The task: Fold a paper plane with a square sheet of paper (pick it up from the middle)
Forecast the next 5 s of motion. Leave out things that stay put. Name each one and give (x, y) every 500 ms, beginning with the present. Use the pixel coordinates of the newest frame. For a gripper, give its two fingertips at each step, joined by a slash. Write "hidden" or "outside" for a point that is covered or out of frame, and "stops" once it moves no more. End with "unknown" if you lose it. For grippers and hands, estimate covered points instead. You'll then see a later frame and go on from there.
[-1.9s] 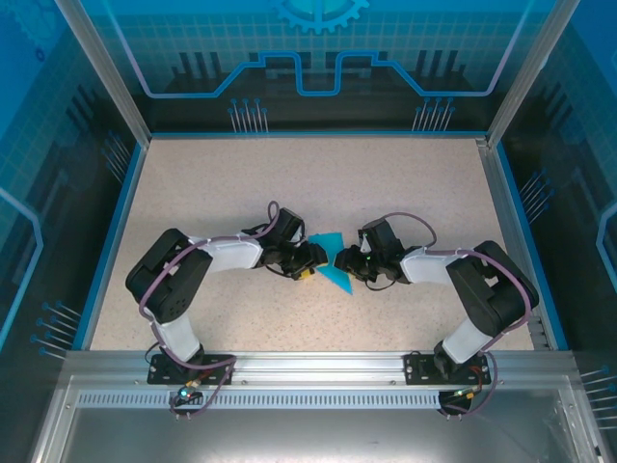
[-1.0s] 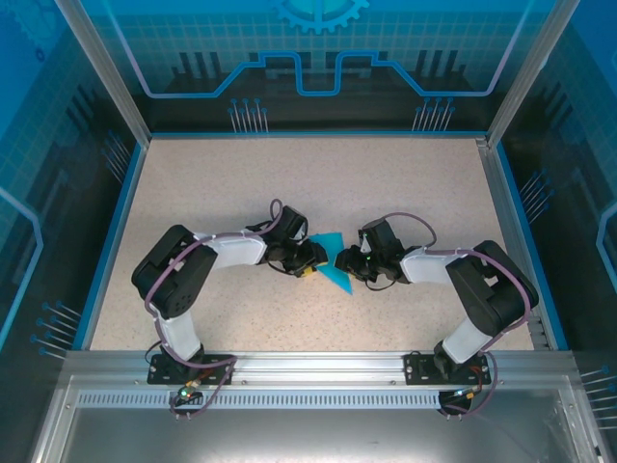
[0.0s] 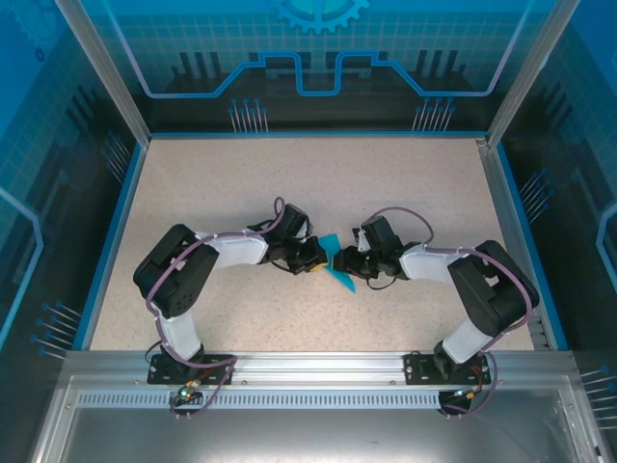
blue folded paper: (328, 258) (325, 255) (321, 253) (317, 253) (312, 253) (309, 252) (306, 251) (306, 251) (306, 253) (304, 255) (302, 257)
robot's left gripper: (325, 265)/(326, 264) (318, 264)/(318, 264) (305, 259)/(306, 259) (303, 260)/(304, 259) (304, 262)/(305, 262) (302, 262)/(304, 261) (301, 259)/(303, 258) (288, 257)/(298, 250) (271, 248)/(288, 233) (279, 257)/(296, 244) (285, 258)/(300, 246)
robot's right gripper: (335, 265)/(345, 268) (336, 256)/(359, 251) (337, 261)/(358, 248) (335, 261)/(356, 248) (314, 282)/(324, 267) (309, 277)/(316, 266) (305, 266)/(310, 259) (307, 262)/(309, 260) (315, 257)/(317, 256) (313, 261)/(315, 260) (307, 262)/(309, 261)

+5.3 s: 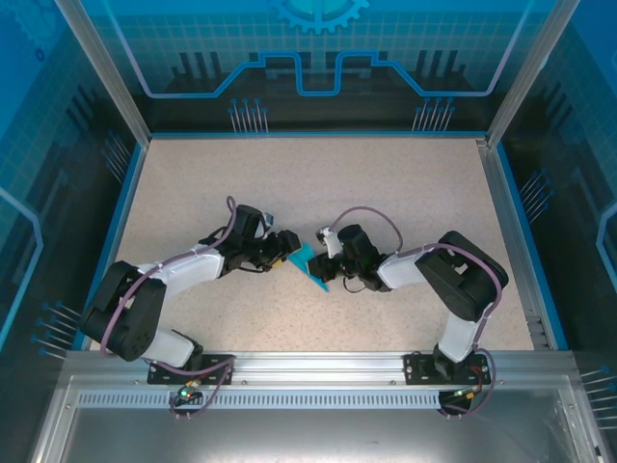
robot's left gripper: (285, 258)/(300, 247) (290, 257)/(302, 248) (294, 258)/(302, 252) (296, 258)/(303, 253) (296, 260)/(303, 254) (296, 260)/(303, 255) (295, 260)/(303, 254) (295, 256)/(305, 249) (296, 257)/(305, 249) (297, 261)/(305, 255) (297, 263)/(303, 259)

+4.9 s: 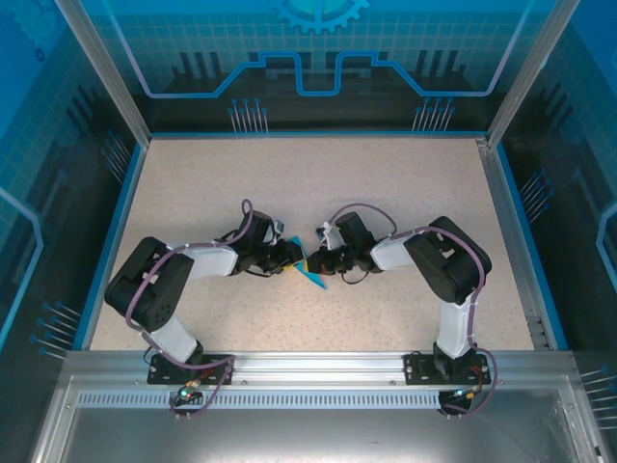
robot's right gripper: (306, 269)/(306, 269) (305, 269)/(306, 269) (305, 269)/(306, 269) (303, 267)/(306, 268) (305, 265)/(309, 266) (311, 270)/(314, 270) (313, 271)/(314, 271) (315, 274)/(316, 274) stops

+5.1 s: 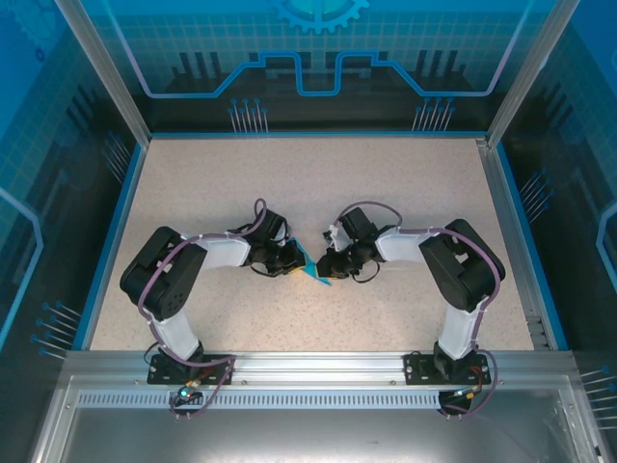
robot's right gripper: (317, 276)/(320, 276) (320, 277)/(322, 277) (323, 280)/(324, 280) (323, 280)/(324, 280) (323, 280)/(324, 280) (321, 280)/(325, 280) (325, 282)/(325, 282) (329, 273)/(333, 273) (317, 284)/(320, 283) (323, 284)/(325, 284) (325, 284)/(327, 284)

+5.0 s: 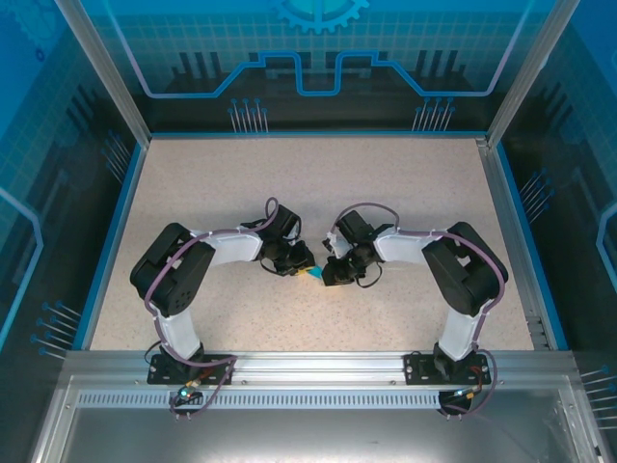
robot's left gripper: (307, 269)/(311, 267) (307, 269)/(311, 267) (307, 269)/(311, 267) (307, 269)/(312, 267) (307, 269)/(311, 267) (307, 263)/(312, 261) (296, 258)/(302, 257) (295, 259)/(301, 258) (294, 258)/(300, 256) (286, 251)/(292, 248) (274, 244)/(279, 241)

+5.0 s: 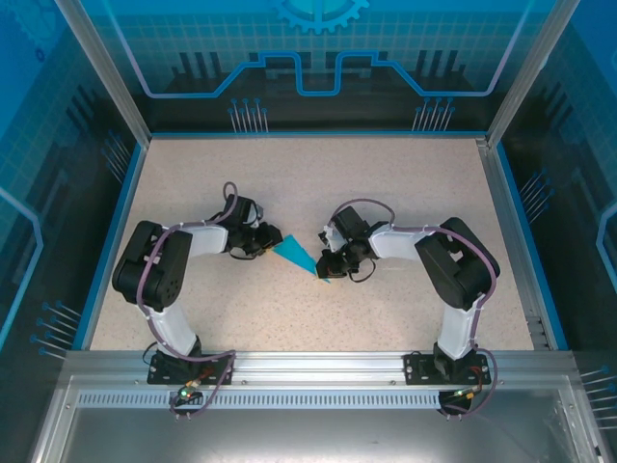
robot's left gripper: (274, 244)/(280, 241) (254, 231)/(260, 227) (294, 245)/(299, 243) (299, 261)/(304, 259) (279, 249)/(283, 247) (281, 249)/(284, 247) (281, 248)/(284, 247) (281, 249)/(284, 247) (282, 248)/(286, 246) (284, 234)/(302, 228) (287, 244)/(312, 238)
robot's right gripper: (320, 278)/(321, 278) (320, 278)/(321, 278) (320, 278)/(321, 278) (320, 278)/(321, 278) (320, 278)/(321, 278) (301, 262)/(302, 262) (302, 264)/(302, 264) (322, 276)/(323, 276) (341, 283)/(345, 282) (359, 260)/(385, 259) (368, 260)/(398, 263)

